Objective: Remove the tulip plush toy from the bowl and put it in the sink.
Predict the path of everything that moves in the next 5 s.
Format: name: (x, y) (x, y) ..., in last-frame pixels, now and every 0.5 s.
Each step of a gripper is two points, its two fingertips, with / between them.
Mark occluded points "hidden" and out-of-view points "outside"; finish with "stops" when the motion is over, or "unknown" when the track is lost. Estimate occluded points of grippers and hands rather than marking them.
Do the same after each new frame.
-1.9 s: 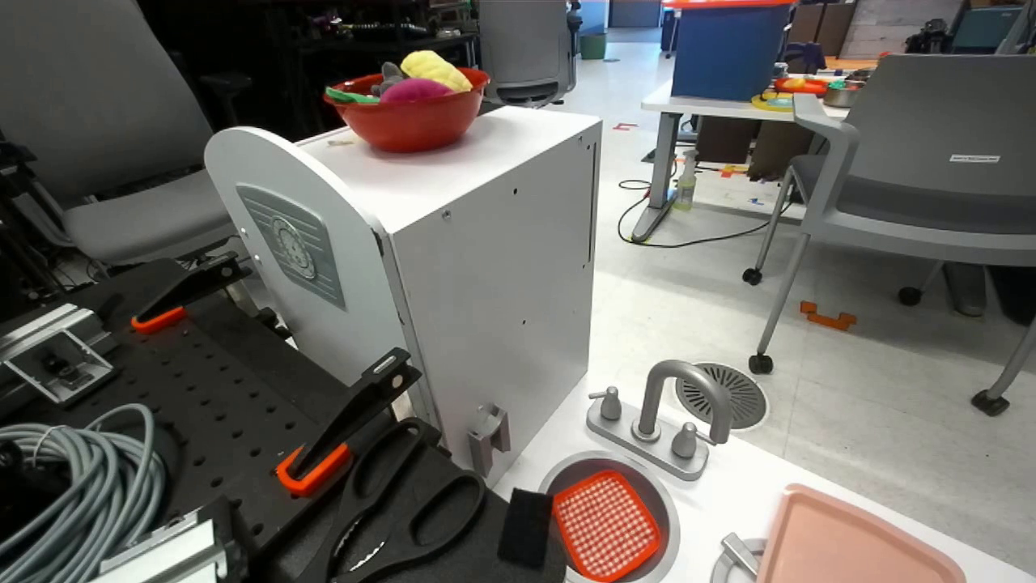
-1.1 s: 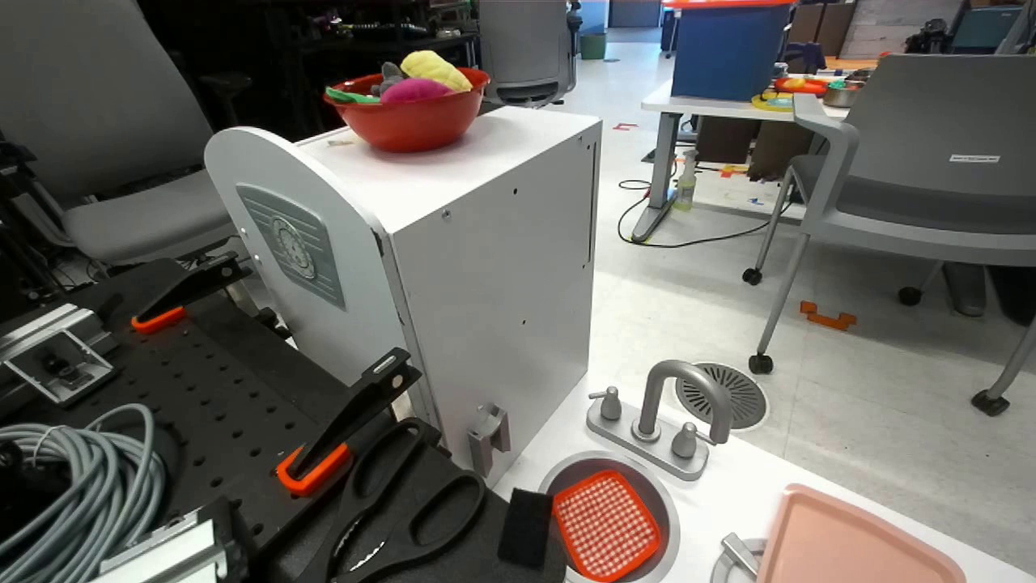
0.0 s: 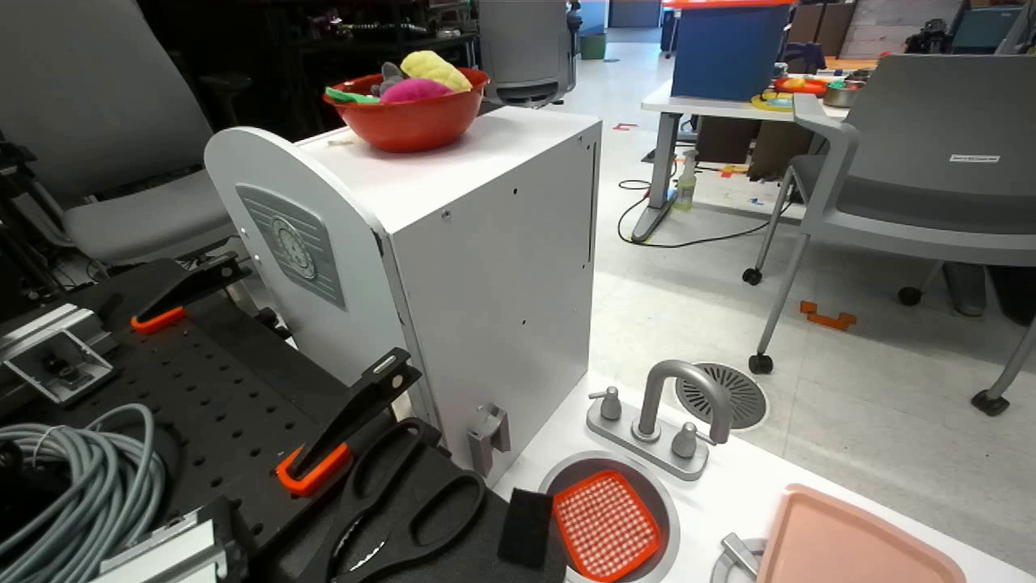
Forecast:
pink plush with green leaves: (406, 100) (406, 100) (406, 100) (406, 100) (406, 100) (406, 100) (406, 100) (406, 100) (406, 100) (394, 101) (382, 102)
black robot gripper: outside outside outside outside outside outside outside outside (369, 26)/(437, 36) (361, 48)/(426, 59) (353, 70)/(416, 83)

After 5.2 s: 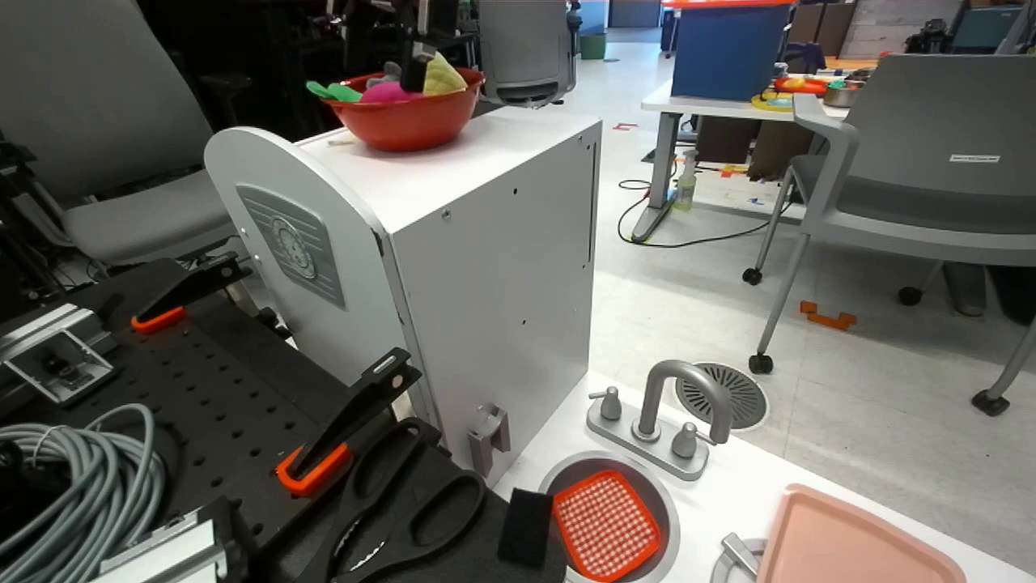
black robot gripper: (350, 79)/(411, 92) (350, 79)/(411, 92) (363, 89)/(401, 99) (379, 92)/(390, 95) (380, 87)/(393, 91) (370, 75)/(406, 79) (359, 62)/(419, 68) (356, 63)/(421, 73) (359, 75)/(424, 86) (364, 85)/(410, 94) (370, 94)/(396, 100)

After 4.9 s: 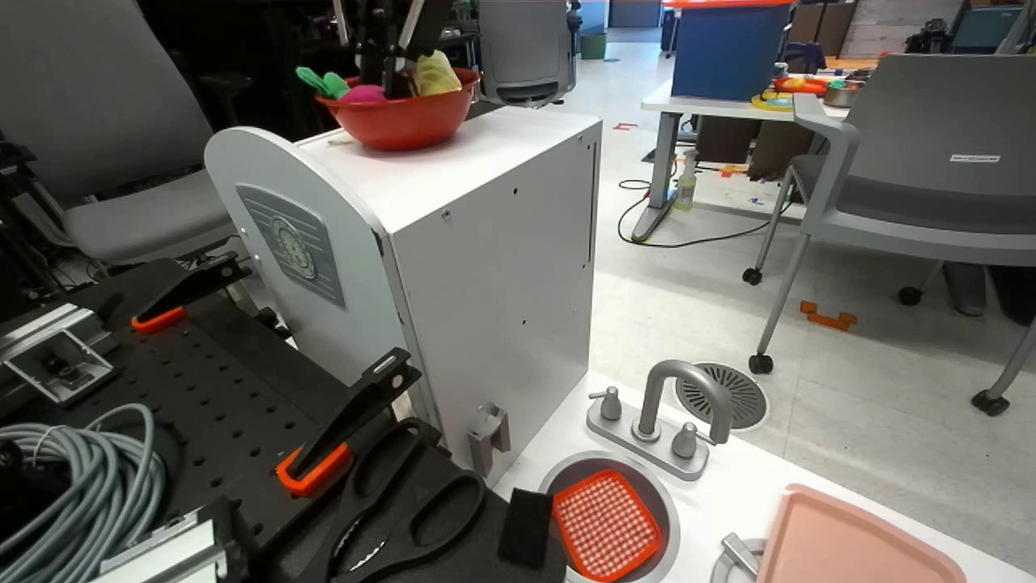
pink plush with green leaves: (358, 100) (356, 99) (349, 57) (341, 16) (333, 11) (325, 6) (321, 3) hidden hidden hidden hidden
gray plush toy: (393, 89) (396, 88) (392, 49) (387, 11) hidden hidden hidden hidden hidden hidden hidden
black robot gripper: (369, 94)/(397, 100) (378, 95)/(391, 99) (375, 53)/(387, 56) (371, 10)/(384, 13) outside outside outside outside outside outside outside

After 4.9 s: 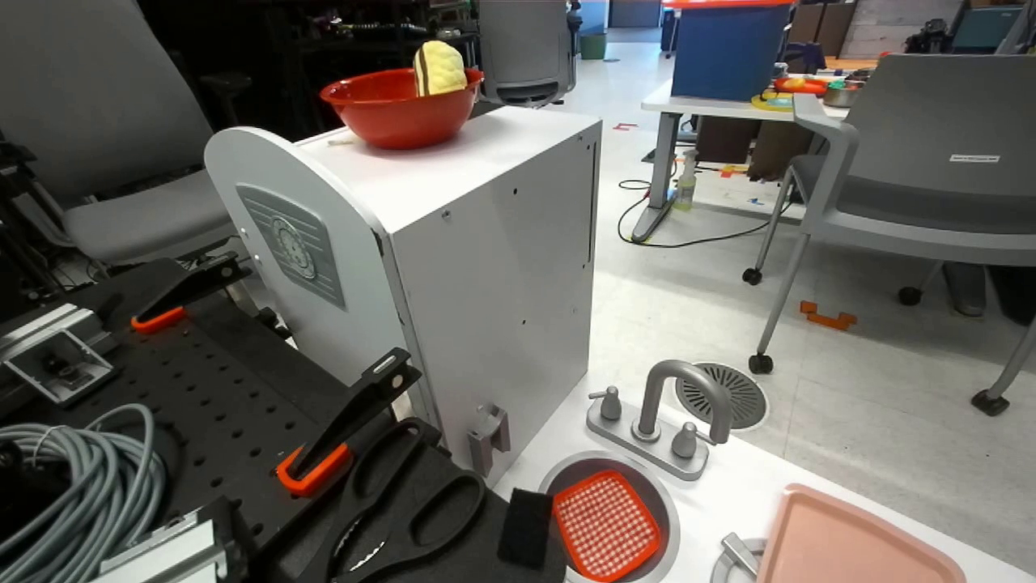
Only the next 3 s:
gray plush toy: hidden hidden (576, 230) (580, 358) (584, 543) stops

